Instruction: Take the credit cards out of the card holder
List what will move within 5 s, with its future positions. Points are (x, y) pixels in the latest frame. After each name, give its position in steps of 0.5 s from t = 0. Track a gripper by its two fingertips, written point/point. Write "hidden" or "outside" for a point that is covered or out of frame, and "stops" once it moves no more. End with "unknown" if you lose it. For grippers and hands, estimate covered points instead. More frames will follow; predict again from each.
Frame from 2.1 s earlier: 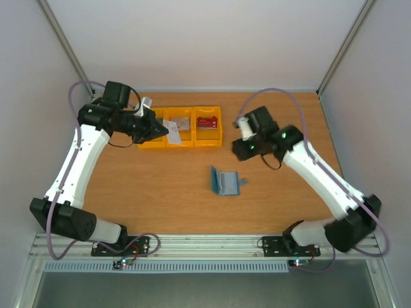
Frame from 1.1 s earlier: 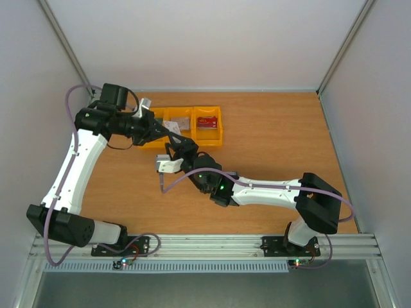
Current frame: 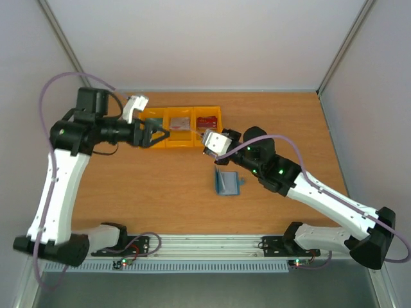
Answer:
white patterned card: (192, 132) (188, 149) hidden hidden hidden hidden (182, 125) stops
robot's left gripper: (157, 129)/(169, 135) (178, 156)/(176, 175) (187, 147)/(186, 155) (187, 149)/(187, 149) (184, 129)/(184, 129) (181, 120)/(181, 121) (175, 116)/(175, 116) (178, 117)/(178, 117) (179, 120)/(179, 120) (182, 112)/(182, 126) (180, 100)/(185, 119)
robot's right gripper: (201, 136)/(201, 136) (192, 151)/(192, 151) (190, 152)/(190, 152) (191, 152)/(191, 148) (223, 144)/(237, 120) (226, 144)/(242, 118) (226, 144)/(242, 118) (226, 144)/(242, 118) (226, 144)/(242, 118) (226, 147)/(241, 119) (235, 128)/(256, 111)

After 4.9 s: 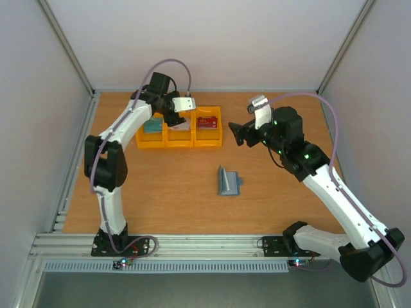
blue card holder: (229, 182) (229, 182) (229, 182) (225, 171) (217, 167) (202, 177) (198, 188) (200, 191) (207, 187) (204, 178) (189, 177)
robot's left gripper: (181, 103)/(185, 122) (157, 125)/(174, 133) (155, 147)/(172, 148) (167, 159)/(182, 160) (179, 167)/(192, 167) (185, 162)/(185, 179) (195, 168)/(187, 189) (203, 172)/(195, 192) (199, 186)/(199, 187) (191, 172)/(191, 173) (182, 174)/(183, 175)
robot's right gripper: (232, 127)/(252, 108) (236, 170)/(254, 161) (236, 184)/(247, 179) (237, 175)/(237, 175) (213, 162)/(213, 162) (210, 163)/(210, 163) (207, 174)/(207, 174) (207, 175)/(207, 175) (208, 170)/(208, 170) (217, 167)/(222, 138) (194, 182)/(193, 153)

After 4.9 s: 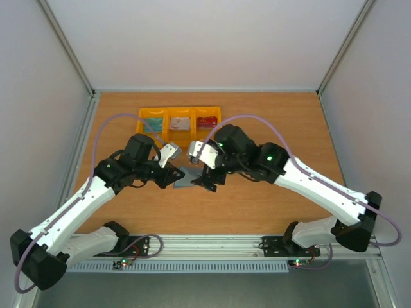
blue card holder: (189, 177) (189, 176) (201, 152) (202, 153) (203, 155) (204, 154) (205, 155) (210, 158) (210, 159) (211, 160) (203, 155)
robot's left gripper: (182, 174)/(183, 175) (184, 174)/(185, 175) (184, 160)/(191, 181) (186, 151)/(194, 165) (192, 163)/(192, 171) (190, 160)/(191, 173) (189, 156)/(191, 167) (189, 161)/(189, 172) (189, 164)/(189, 175) (189, 162)/(190, 175) (191, 158)/(192, 164)
robot's right gripper: (196, 183)/(195, 154) (192, 166)/(192, 165) (207, 145)/(207, 145) (201, 149)/(201, 149) (203, 148)/(203, 148) (205, 149)/(205, 149) (205, 152)/(205, 152) (211, 154)/(211, 154) (214, 158)/(214, 158) (214, 158)/(214, 158) (205, 154)/(205, 154)

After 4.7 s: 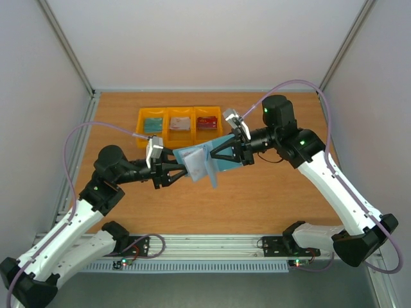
blue card holder: (207, 158) (198, 152) (189, 147) (189, 153) (195, 164) (204, 166) (203, 170) (205, 173) (207, 173) (208, 171) (210, 171)
white card with black stripe: hidden hidden (185, 149) (193, 156) (205, 165) (212, 167) (213, 171) (216, 175) stops
robot's left gripper: (189, 157)/(191, 168) (189, 159)/(189, 161) (170, 153)/(171, 154) (177, 161)/(178, 162) (185, 169)/(185, 170) (183, 172)/(185, 178) (181, 167)/(183, 174) (182, 171)/(183, 178) (181, 171)/(183, 179) (185, 163)/(187, 171) (192, 166)/(193, 174)
robot's right gripper: (210, 156)/(210, 156) (205, 158)/(204, 140) (189, 157)/(205, 132) (190, 151)/(203, 129) (198, 168)/(198, 161) (205, 164)/(205, 163) (207, 170)/(207, 169) (210, 173)/(210, 172) stops

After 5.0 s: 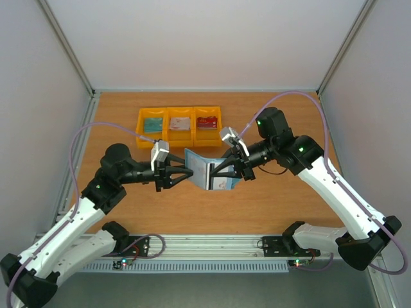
blue card holder: (211, 171) (210, 170) (209, 171) (211, 172) (210, 169) (207, 166) (197, 164) (189, 158) (183, 155) (186, 151) (190, 147)
white card with black stripe: (218, 176) (220, 173) (220, 174) (222, 175) (220, 171) (217, 167) (207, 165) (196, 159) (187, 157) (193, 153) (199, 148)
robot's left gripper: (192, 165)/(193, 173) (183, 164)/(186, 177) (185, 172)/(186, 176) (186, 176)/(186, 180) (188, 168)/(189, 179) (187, 167)/(188, 177) (187, 161)/(190, 168) (174, 158)/(175, 159) (174, 162)/(174, 163) (176, 161)/(178, 163) (165, 152)/(174, 164)
robot's right gripper: (211, 173)/(211, 172) (214, 170)/(214, 169) (214, 171)/(214, 170) (217, 173)/(216, 172) (214, 166)/(214, 165) (212, 163)/(212, 162) (203, 164)/(203, 164) (197, 160)/(197, 146) (196, 165)/(198, 149) (198, 162)/(198, 161) (210, 146)/(211, 145)

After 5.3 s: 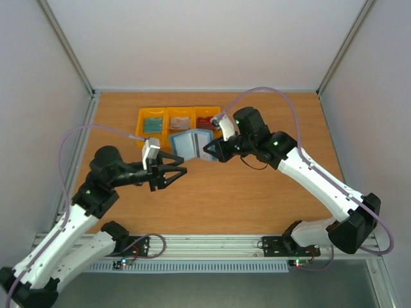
blue card holder: (192, 145) (186, 157) (185, 161) (184, 160) (185, 159) (186, 157) (187, 158) (187, 161) (185, 162) stops
white card with black stripe: (202, 146) (194, 160) (194, 164) (193, 163) (194, 162) (195, 160) (195, 162) (195, 164) (192, 165) stops
robot's left gripper: (184, 160)/(186, 169) (184, 159)/(187, 163) (183, 161)/(186, 166) (186, 160)/(187, 162) (186, 159)/(187, 162) (185, 153)/(185, 153) (186, 161)/(186, 161) (184, 161)/(184, 161) (182, 163)/(182, 163) stops
robot's right gripper: (205, 149)/(206, 148) (197, 163)/(197, 161) (199, 169)/(198, 167) (197, 167)/(197, 165) (197, 165)/(197, 164) (196, 158)/(195, 157) (195, 165)/(194, 157) (201, 161)/(201, 159) (204, 163)/(203, 160) (205, 159)/(205, 159) (207, 160)/(207, 159)

